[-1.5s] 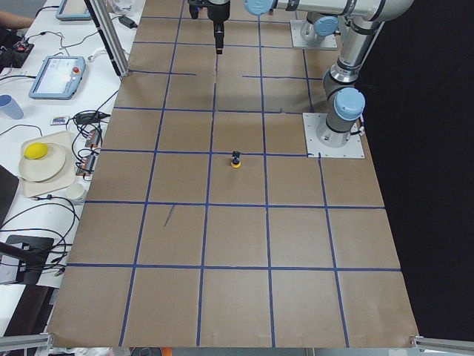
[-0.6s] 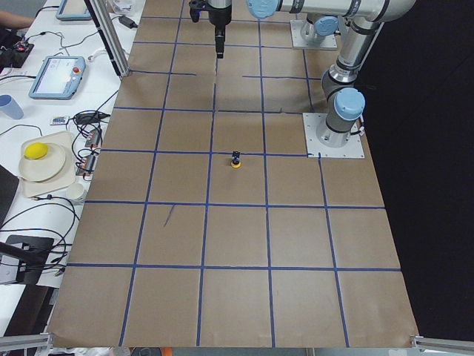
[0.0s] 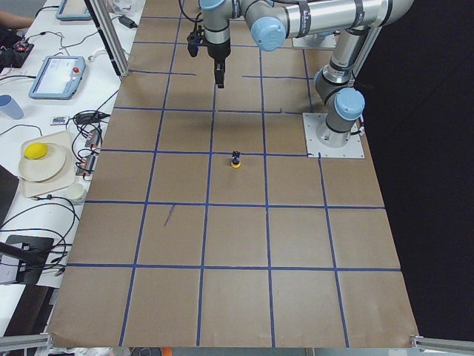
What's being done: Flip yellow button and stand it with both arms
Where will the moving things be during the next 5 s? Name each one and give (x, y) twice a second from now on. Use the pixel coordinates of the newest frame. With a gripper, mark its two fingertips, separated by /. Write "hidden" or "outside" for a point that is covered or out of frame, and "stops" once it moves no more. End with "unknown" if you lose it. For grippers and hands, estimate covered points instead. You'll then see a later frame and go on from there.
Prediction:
robot's left gripper: (222, 90)/(222, 72) (225, 126)/(227, 108) (229, 147)/(231, 129) (231, 156)/(233, 138) (233, 164)/(235, 146) (235, 166)/(237, 149) (236, 166)/(237, 154) (235, 163)/(236, 156) (237, 154)/(237, 147) (232, 119)/(232, 110) (232, 58)/(231, 47)

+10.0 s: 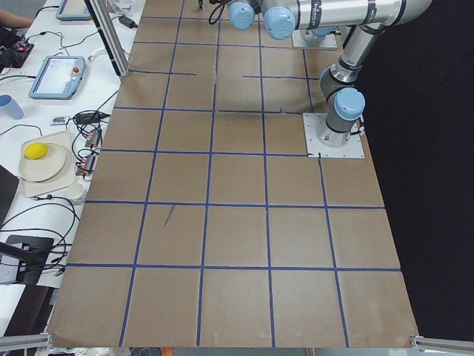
robot's left gripper: outside outside outside outside (232, 20)/outside (223, 49)/(221, 27) (222, 59)/(221, 42) stops
robot's right gripper: outside outside outside outside outside outside outside (226, 1)/outside (228, 5)/(229, 2) (228, 5)/(229, 0) outside

